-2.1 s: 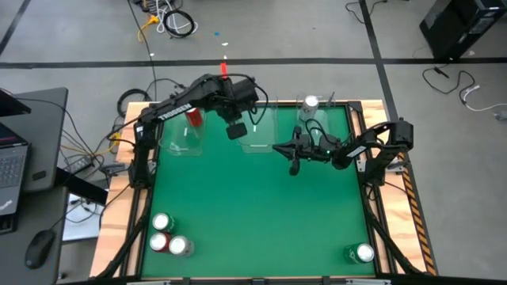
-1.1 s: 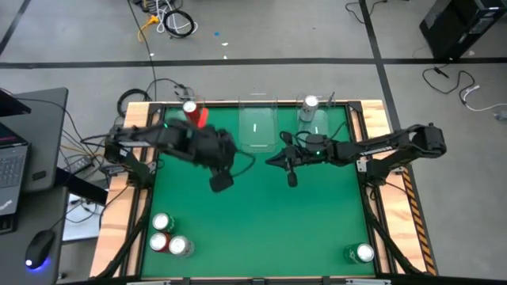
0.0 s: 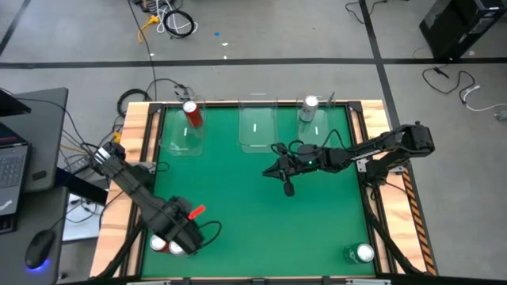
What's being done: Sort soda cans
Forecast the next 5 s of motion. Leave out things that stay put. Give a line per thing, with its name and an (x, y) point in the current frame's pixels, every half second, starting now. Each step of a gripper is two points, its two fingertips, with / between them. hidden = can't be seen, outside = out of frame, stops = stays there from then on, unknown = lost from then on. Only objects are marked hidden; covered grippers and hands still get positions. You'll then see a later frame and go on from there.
robot's left gripper: (170, 230)/(173, 232) (152, 227)/(166, 234) (149, 223)/(163, 233) (145, 219)/(159, 229) (149, 215)/(162, 225) (151, 214)/(165, 223) (156, 219)/(170, 227) (152, 223)/(167, 231) (154, 215)/(169, 221) (158, 214)/(173, 220) (158, 217)/(173, 223)
robot's right gripper: (263, 174)/(262, 172) (263, 175)/(263, 173) (263, 176)/(263, 173) (263, 176)/(263, 174) (263, 177)/(263, 175) (264, 179)/(263, 177) (264, 181)/(263, 179) (264, 182)/(263, 180) (265, 186)/(264, 184) (267, 194)/(266, 192) (269, 201)/(268, 199)

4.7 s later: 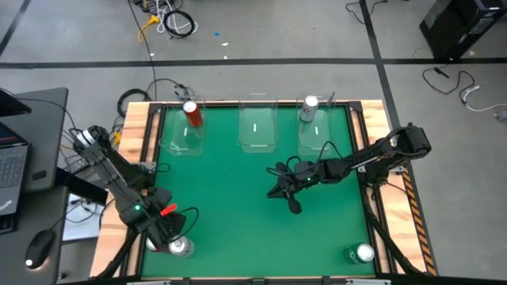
green soda can: hidden hidden hidden hidden hidden hidden (175, 212) (177, 211) (179, 206) (184, 197) (185, 194)
robot's left gripper: (156, 214)/(171, 220) (157, 217)/(172, 223) (152, 215)/(168, 220) (153, 214)/(168, 219) (154, 215)/(169, 222) (155, 213)/(170, 220) (164, 211)/(174, 218) (158, 221)/(165, 226) (161, 213)/(161, 213) (174, 208)/(175, 208) (173, 194)/(173, 194)

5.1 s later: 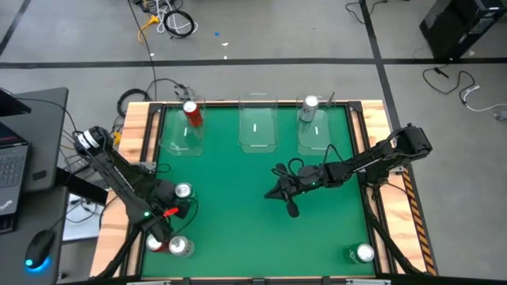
green soda can: (185, 194) (193, 196) (205, 200) (216, 206) (224, 211) (226, 215) stops
robot's left gripper: (176, 192)/(176, 192) (186, 195)/(186, 195) (200, 196)/(200, 196) (213, 197)/(213, 197) (223, 199)/(223, 199) (220, 208)/(220, 208) (213, 207)/(213, 207) (212, 206)/(212, 206) (212, 204)/(213, 204) stops
robot's right gripper: (264, 197)/(264, 196) (264, 196)/(263, 195) (263, 195)/(263, 194) (263, 196)/(263, 194) (258, 202)/(257, 198) (250, 204)/(247, 194) (233, 217)/(231, 199) (223, 219)/(223, 199) (223, 225)/(222, 205) (223, 227)/(222, 207) (225, 228)/(222, 211)

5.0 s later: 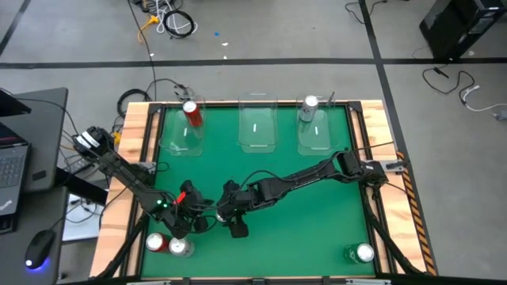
green soda can: (226, 215) (227, 215) (242, 157) (246, 133) (250, 110) stops
robot's left gripper: (214, 202)/(214, 202) (215, 199)/(215, 199) (216, 195)/(216, 195) (216, 195)/(216, 195) (216, 195)/(216, 195) (216, 196)/(216, 196) (216, 197)/(216, 197) (217, 201)/(217, 201) (222, 222)/(222, 222) (204, 245)/(205, 248) (192, 256)/(196, 265)
robot's right gripper: (225, 228)/(222, 211) (227, 226)/(224, 208) (236, 164)/(240, 146) (246, 107)/(254, 93) (245, 108)/(252, 97) (245, 112)/(252, 101) (244, 115)/(251, 102) (246, 109)/(253, 94) (253, 134)/(253, 133) (256, 164)/(256, 164) (260, 177)/(260, 176)

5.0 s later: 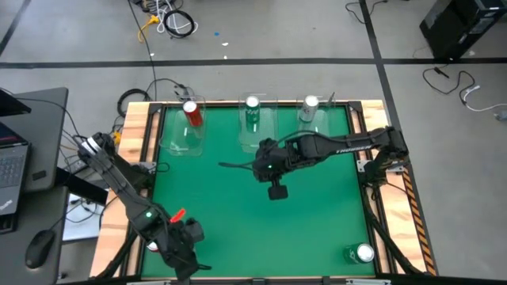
robot's left gripper: (192, 256)/(196, 265) (185, 259)/(187, 266) (184, 253)/(186, 260) (175, 241)/(177, 248) (175, 241)/(182, 256) (175, 237)/(181, 251) (169, 236)/(175, 250) (170, 235)/(177, 250) (168, 231)/(175, 247) (165, 231)/(172, 246) (162, 231)/(169, 246)
robot's right gripper: (260, 177)/(260, 176) (259, 181)/(259, 181) (260, 181)/(260, 181) (261, 181)/(261, 181) (261, 181)/(261, 181) (262, 181)/(262, 181) (262, 182)/(262, 181) (263, 183)/(263, 183) (264, 185)/(264, 185) (265, 191)/(265, 191) (266, 193)/(265, 193)

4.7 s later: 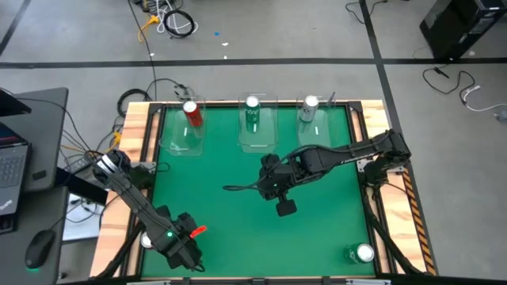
robot's left gripper: (164, 231)/(171, 246) (167, 230)/(173, 246) (170, 228)/(177, 244) (166, 225)/(173, 242) (167, 225)/(173, 242) (181, 226)/(186, 243) (188, 230)/(193, 247) (174, 224)/(178, 237) (169, 223)/(175, 239) (171, 224)/(177, 240) (165, 224)/(172, 240)

